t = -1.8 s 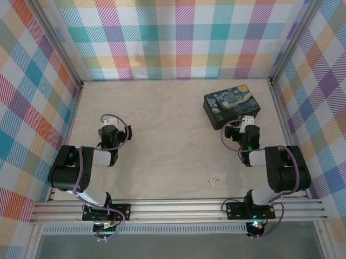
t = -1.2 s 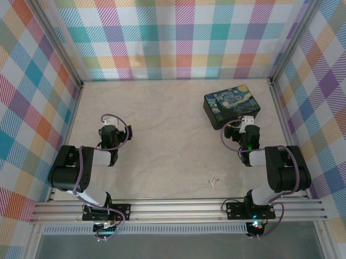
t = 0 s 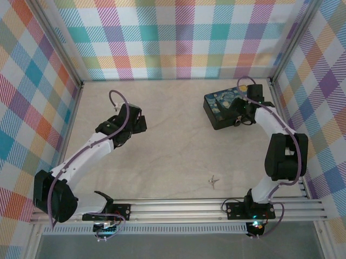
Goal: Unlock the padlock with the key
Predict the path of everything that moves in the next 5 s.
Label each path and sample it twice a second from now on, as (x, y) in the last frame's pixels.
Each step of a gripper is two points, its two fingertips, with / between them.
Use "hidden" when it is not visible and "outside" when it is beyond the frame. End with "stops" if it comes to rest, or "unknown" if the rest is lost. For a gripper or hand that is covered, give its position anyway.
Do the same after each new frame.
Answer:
Starry Night tin box: (231, 107) (231, 106) (203, 118) (181, 127) stops
small metal padlock: (237, 122) (237, 120) (212, 132) (191, 141) (191, 141) (186, 141) (182, 142) stops
robot's left gripper: (119, 125)/(140, 121) (118, 128)/(139, 124) (138, 135)/(157, 130) (149, 136)/(166, 129) (155, 134)/(172, 127) (155, 119)/(171, 112) (140, 118)/(158, 112) (134, 148)/(154, 145) (136, 148)/(155, 146) (142, 139)/(161, 138) (142, 139)/(162, 139)
robot's right gripper: (235, 107)/(249, 115) (239, 106)/(251, 112) (205, 117)/(216, 121) (198, 122)/(214, 126) (198, 114)/(209, 114) (195, 125)/(205, 126) (204, 126)/(217, 129) (209, 169)/(218, 171) (209, 177)/(218, 179) (209, 179)/(217, 182) (213, 180)/(216, 182)

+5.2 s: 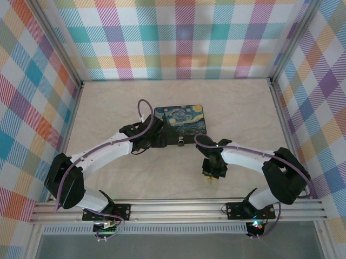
small silver keys on a ring: (211, 178) (201, 168) (201, 168) (203, 168) (201, 163) (188, 156) (181, 153) (179, 151) (177, 148) (177, 146) (178, 144)
robot's left gripper: (142, 139)/(162, 139) (149, 143)/(168, 143) (151, 144)/(170, 143) (151, 143)/(170, 142) (153, 144)/(171, 143) (159, 146)/(173, 142) (171, 141)/(176, 139) (174, 144)/(177, 143) (175, 144)/(177, 144) (177, 144)/(177, 144) (176, 138)/(176, 138)
robot's right gripper: (210, 176)/(212, 176) (197, 162)/(201, 162) (200, 164)/(207, 167) (203, 166)/(205, 167) (198, 160)/(199, 160) (188, 157)/(188, 157) (182, 155)/(182, 155) (178, 150)/(178, 150) (178, 149)/(178, 149) (178, 146)/(181, 146) (184, 140)/(187, 142)

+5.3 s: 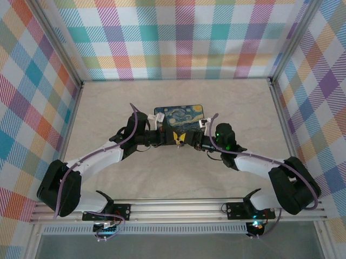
small silver keys on a ring: (178, 142) (178, 141) (177, 140) (177, 140) (180, 141) (195, 143) (205, 143) (208, 145) (206, 148) (205, 151) (206, 153)
robot's left gripper: (177, 137)/(177, 137) (177, 135)/(177, 135) (177, 134)/(177, 134) (176, 132)/(176, 132) (174, 134)/(175, 133) (165, 146)/(174, 145) (175, 145)/(186, 145) (177, 143)/(187, 143) (178, 141)/(183, 141) (180, 146)/(185, 147) (185, 143)/(190, 143)
robot's right gripper: (181, 137)/(183, 139) (178, 139)/(179, 140) (178, 139)/(179, 139) (178, 138)/(178, 139) (181, 139)/(181, 139) (198, 143)/(198, 143) (209, 142)/(209, 142) (210, 143)/(210, 143) (209, 147)/(209, 147) (207, 148)/(207, 148) (208, 152)/(209, 152)

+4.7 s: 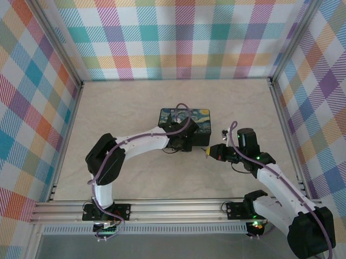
Starry Night tin box: (184, 127) (185, 122) (181, 123) (178, 123) (175, 123) (174, 123) (173, 123) (171, 123) (166, 125) (163, 125) (160, 126)
small metal padlock: hidden hidden hidden hidden (178, 134) (177, 134) (176, 133) (174, 133) (170, 134) (167, 133) (163, 135)
small silver keys on a ring: (205, 152) (207, 154) (200, 149) (194, 144) (189, 140) (186, 138) (184, 137) (181, 136) (175, 135) (171, 134) (169, 136)
robot's left gripper: (182, 146)/(187, 146) (184, 139)/(189, 137) (183, 136)/(187, 132) (181, 135)/(185, 131) (180, 135)/(183, 131) (178, 135)/(182, 131) (178, 134)/(181, 130) (176, 134)/(179, 129) (172, 135)/(175, 131) (170, 134)/(172, 129) (164, 136)/(167, 131)
robot's right gripper: (207, 151)/(208, 151) (208, 152)/(208, 152) (205, 145)/(205, 145) (194, 144)/(194, 144) (192, 140)/(192, 140) (189, 137)/(189, 137) (187, 137)/(187, 137) (185, 137)/(185, 137) (180, 135)/(180, 135) (173, 133)/(174, 132) (179, 136)/(183, 133)

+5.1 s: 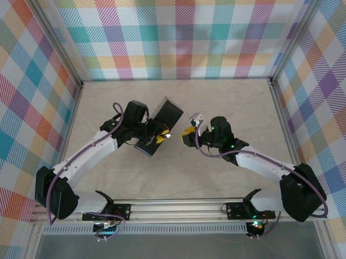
robot's right gripper: (180, 136)/(185, 131) (173, 140)/(176, 133) (171, 138)/(173, 132) (170, 138)/(172, 133) (170, 136)/(171, 133) (172, 138)/(173, 136) (172, 139)/(175, 134) (170, 138)/(172, 133) (168, 135)/(170, 131) (169, 132)/(170, 130) (177, 128)/(177, 128)

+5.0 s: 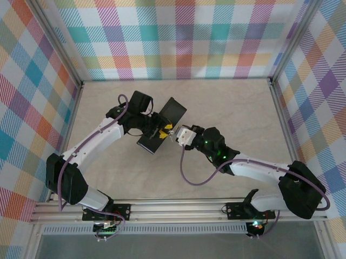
Starry Night tin box: (162, 125) (162, 125) (162, 125) (161, 125) (160, 125) (159, 127) (158, 135) (162, 138) (162, 140) (165, 133) (164, 132)
small metal padlock: (166, 131) (166, 131) (166, 131) (165, 131) (165, 131) (163, 133) (161, 142) (163, 144) (165, 146) (169, 139) (167, 136)
small silver keys on a ring: (171, 134) (171, 134) (171, 133) (170, 133) (169, 134) (168, 136) (164, 147) (165, 150) (166, 151) (170, 144) (169, 141)
robot's left gripper: (168, 133)/(171, 128) (168, 133)/(171, 128) (168, 133)/(171, 128) (168, 133)/(171, 128) (168, 133)/(171, 128) (164, 134)/(168, 130) (160, 145)/(166, 143) (161, 147)/(166, 145) (163, 148)/(169, 147) (166, 141)/(171, 139) (165, 139)/(170, 136)
robot's right gripper: (177, 128)/(178, 128) (177, 132)/(179, 128) (173, 131)/(174, 128) (172, 132)/(174, 128) (172, 132)/(174, 128) (181, 134)/(183, 129) (184, 126)/(188, 122) (188, 125)/(192, 122) (186, 128)/(190, 125) (186, 131)/(190, 128) (183, 140)/(187, 138)

